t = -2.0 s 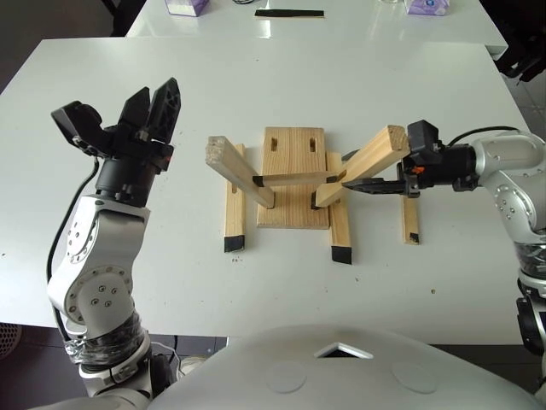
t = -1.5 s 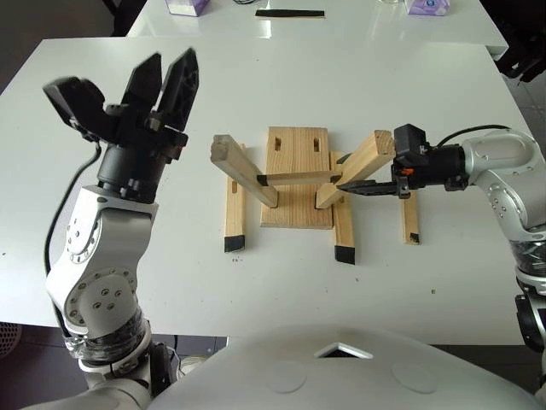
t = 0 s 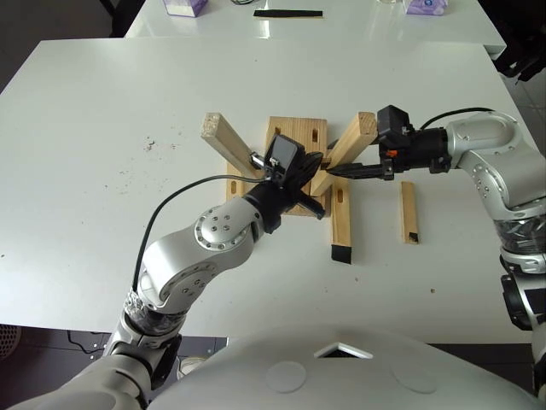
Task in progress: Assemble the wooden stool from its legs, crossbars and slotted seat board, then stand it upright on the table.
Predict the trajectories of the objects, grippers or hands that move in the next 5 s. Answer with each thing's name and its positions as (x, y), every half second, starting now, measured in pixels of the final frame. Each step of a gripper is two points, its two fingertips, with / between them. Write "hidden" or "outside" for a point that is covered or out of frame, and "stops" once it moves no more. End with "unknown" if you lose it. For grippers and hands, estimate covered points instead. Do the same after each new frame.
wooden stool leg: (235, 152) (236, 152) (240, 154) (246, 153) (245, 153) (245, 153) (244, 153) (242, 140) (240, 127) (237, 118) (233, 120)
wooden stool leg: (345, 152) (345, 151) (350, 155) (352, 153) (351, 153) (350, 153) (349, 154) (339, 152) (329, 150) (321, 149) (316, 153)
wooden crossbar: (290, 162) (289, 162) (293, 166) (298, 163) (297, 163) (296, 164) (295, 164) (291, 158) (286, 152) (281, 147) (276, 149)
left gripper: (317, 152)/(323, 155) outside (207, 116)/(214, 119) (218, 119)/(229, 126) (203, 125)/(212, 129) (189, 131)/(196, 133) (175, 138)/(180, 137) (218, 141)/(224, 140) (261, 144)/(267, 143) (281, 143)/(288, 143) (212, 127)/(218, 128)
right gripper: (326, 171)/(328, 147) (325, 169)/(327, 145) (329, 173)/(331, 149) (333, 171)/(334, 147) (349, 157)/(353, 137) (365, 143)/(373, 126) (381, 129)/(392, 116) (365, 132)/(374, 122) (349, 134)/(356, 128) (337, 138)/(341, 135) (336, 147)/(339, 143)

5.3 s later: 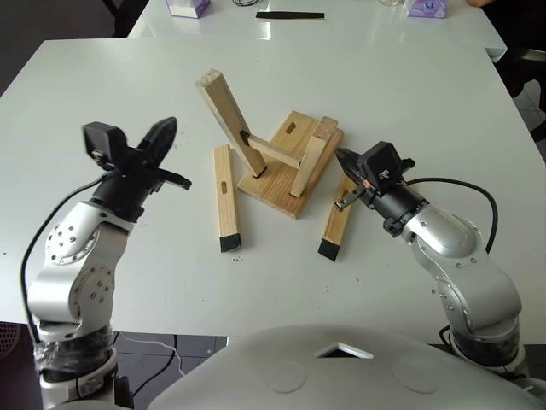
slotted wooden seat board: (292, 163) (290, 163) (292, 165) (300, 167) (304, 164) (296, 167) (288, 170) stops
wooden stool leg: (231, 122) (229, 124) (234, 128) (247, 138) (261, 141) (249, 148) (238, 155) stops
wooden stool leg: (313, 155) (312, 155) (323, 157) (344, 156) (361, 154) (351, 156) (341, 157) stops
wooden crossbar: (272, 150) (270, 150) (279, 154) (295, 159) (309, 160) (299, 164) (288, 167) stops
left gripper: (171, 118)/(176, 119) (203, 109)/(207, 112) (223, 112)/(228, 116) (235, 131)/(241, 134) (248, 136)/(253, 140) (235, 142)/(241, 146) (223, 149)/(228, 153) (226, 111)/(231, 115) (229, 74)/(235, 77) (234, 55)/(239, 58) (242, 110)/(247, 114)
right gripper: (335, 152)/(338, 149) (334, 147)/(336, 143) (335, 151)/(338, 147) (341, 154)/(344, 150) (349, 164)/(353, 160) (354, 158)/(358, 155) (359, 153)/(363, 149) (341, 118)/(345, 114) (324, 83)/(327, 78) (311, 63)/(314, 57) (317, 100)/(319, 95)

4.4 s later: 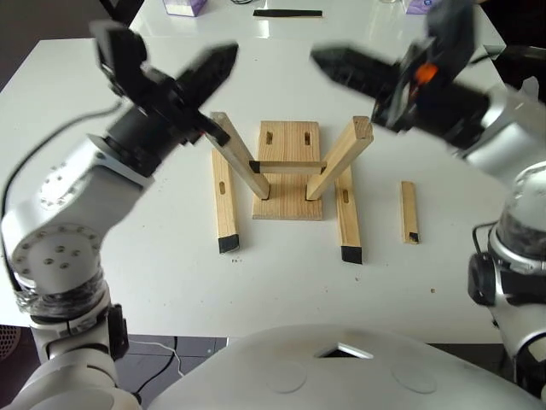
slotted wooden seat board: (288, 170) (289, 169) (289, 168) (290, 167) (298, 179) (301, 194) (300, 196) (300, 194) (301, 187) (301, 180) (302, 176)
wooden stool leg: (238, 155) (238, 155) (239, 155) (239, 155) (229, 144) (228, 141) (226, 142) (229, 138) (243, 116) (253, 99) (249, 97)
wooden stool leg: (341, 157) (342, 157) (342, 158) (342, 158) (313, 187) (278, 209) (272, 213) (268, 208) (249, 183) (235, 163) (239, 162)
wooden crossbar: (288, 167) (289, 167) (289, 167) (290, 167) (273, 176) (257, 178) (254, 180) (254, 176) (253, 156) (252, 140) (252, 138)
black-tipped wooden leg: (226, 198) (226, 198) (226, 198) (226, 198) (226, 198) (226, 198) (226, 198) (226, 196) (223, 183) (221, 173) (221, 173)
black-tipped wooden leg: (347, 208) (347, 208) (347, 208) (347, 208) (346, 208) (347, 211) (348, 213) (348, 214) (350, 221) (351, 226) (351, 226)
wooden crossbar: (409, 213) (409, 213) (409, 213) (409, 213) (409, 213) (409, 213) (409, 213) (411, 213) (417, 215) (422, 216) (422, 216)
left gripper: (232, 44)/(238, 47) (241, 99)/(245, 102) (249, 155)/(252, 158) (258, 210)/(259, 214) (253, 189)/(255, 192) (240, 178)/(243, 182) (234, 190)/(236, 194) (255, 243)/(257, 246) (245, 217)/(248, 221) (237, 195)/(240, 198) (242, 189)/(245, 192)
right gripper: (310, 56)/(313, 50) (315, 93)/(318, 87) (321, 130)/(322, 125) (327, 167)/(327, 163) (312, 195)/(311, 189) (299, 193)/(299, 188) (339, 140)/(341, 137) (350, 158)/(351, 155) (356, 172)/(356, 168) (358, 175)/(359, 171) (348, 142)/(349, 138)

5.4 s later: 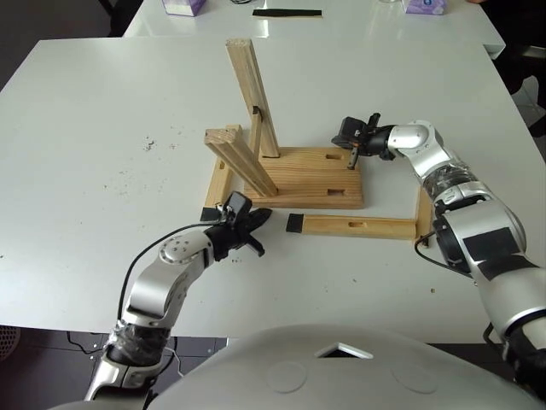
slotted wooden seat board: (304, 177) (301, 173) (295, 175) (289, 176) stops
wooden stool leg: (253, 97) (291, 78) (315, 81) (327, 87) (334, 89) stops
wooden stool leg: (241, 161) (233, 117) (238, 97) (248, 89) (253, 86) stops
wooden crossbar: (254, 138) (266, 108) (277, 101) (287, 99) (293, 99) stops
black-tipped wooden leg: (351, 226) (350, 235) (349, 236) (349, 236) (349, 236) (349, 236) (347, 234) (340, 226) stops
left gripper: (270, 208)/(272, 212) (274, 189)/(276, 192) (260, 180)/(262, 183) (255, 172)/(258, 176) (240, 168)/(243, 171) (201, 176)/(205, 177) (211, 171)/(215, 173) (214, 171)/(218, 174) (208, 172)/(212, 174) (190, 169)/(194, 170) (189, 170)/(194, 171)
right gripper: (331, 142)/(332, 138) (338, 158)/(338, 155) (331, 178)/(331, 174) (324, 187)/(324, 183) (345, 185)/(346, 181) (400, 223)/(401, 220) (387, 243)/(388, 239) (372, 197)/(373, 194) (382, 172)/(387, 168) (411, 208)/(432, 201) (406, 231)/(432, 226)

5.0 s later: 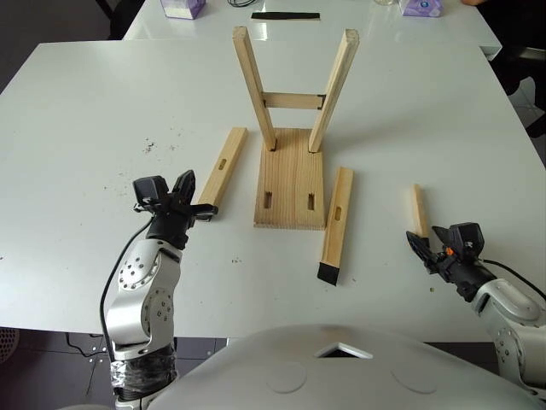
wooden crossbar: (420, 214) (418, 214) (431, 206) (455, 66) hidden hidden (304, 2) (287, 27) (288, 28) (293, 22) (270, 66)
left gripper: (189, 170)/(194, 171) (195, 168)/(199, 170) (195, 168)/(200, 170) (199, 88)/(204, 88) outside outside outside outside outside outside outside
right gripper: (406, 231)/(432, 226) (410, 227)/(431, 223) (427, 217)/(442, 216) (445, 85)/(461, 87) outside outside (292, 3)/(313, 0) (286, 42)/(304, 29) (288, 59)/(309, 39) (293, 68)/(319, 44) (323, 55)/(350, 35)

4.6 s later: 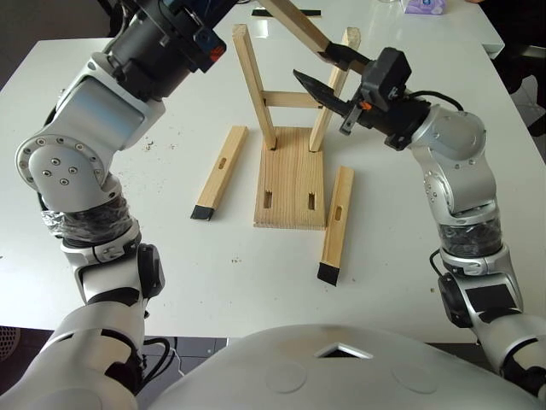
black-tipped wooden leg: (220, 172) (225, 174) (231, 176) (234, 177) (234, 177) (234, 182) (234, 195) (234, 204) (232, 196) (233, 188) (232, 183)
wooden crossbar: (294, 20) (264, 77) (235, 134) (213, 151) (211, 132) (217, 148) (219, 165) (220, 178) (219, 170) (220, 160) (219, 155)
left gripper: outside outside outside (221, 128)/(231, 141) (220, 111)/(228, 126) (228, 129)/(234, 144) (231, 148)/(235, 163) (233, 162)/(235, 177) (233, 154)/(235, 168) (233, 142)/(236, 155) (232, 137)/(235, 149)
right gripper: (293, 70)/(321, 44) (330, 51)/(358, 33) (366, 31)/(394, 21) (386, 23)/(413, 17) (382, 33)/(408, 28) (380, 43)/(405, 38) (379, 52)/(403, 47) (377, 62)/(401, 57) (374, 75)/(397, 70) (370, 82)/(392, 78) (373, 82)/(394, 79)

